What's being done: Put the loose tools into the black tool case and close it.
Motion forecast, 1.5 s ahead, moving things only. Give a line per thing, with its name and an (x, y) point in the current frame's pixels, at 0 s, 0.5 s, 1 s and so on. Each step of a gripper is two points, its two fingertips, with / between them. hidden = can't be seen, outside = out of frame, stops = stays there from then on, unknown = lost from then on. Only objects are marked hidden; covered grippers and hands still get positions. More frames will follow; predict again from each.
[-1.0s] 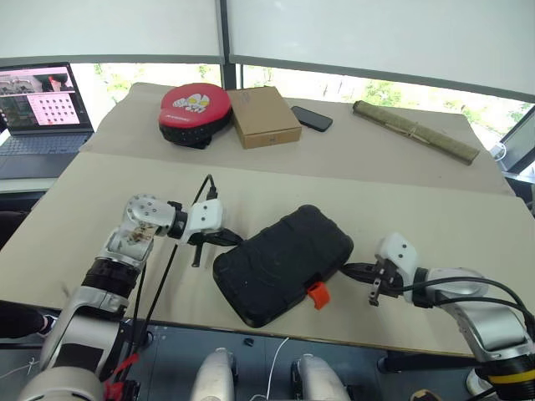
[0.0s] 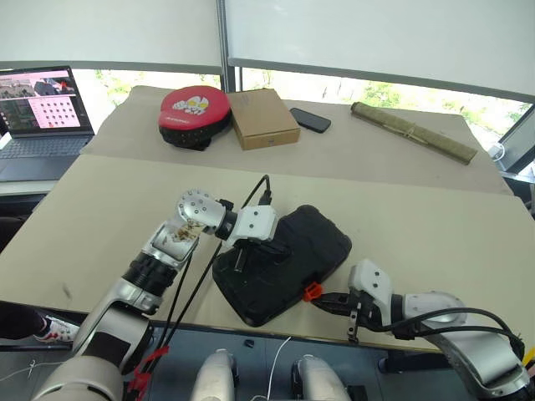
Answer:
black tool case with orange latch: (282, 264) (279, 263) (272, 261) (268, 261)
left gripper: (290, 249)/(288, 253) (293, 251)/(292, 255) (290, 254)/(288, 258) (265, 244)/(263, 248)
right gripper: (313, 299)/(312, 302) (304, 295)/(303, 299) (311, 280)/(310, 285) (337, 272)/(335, 277)

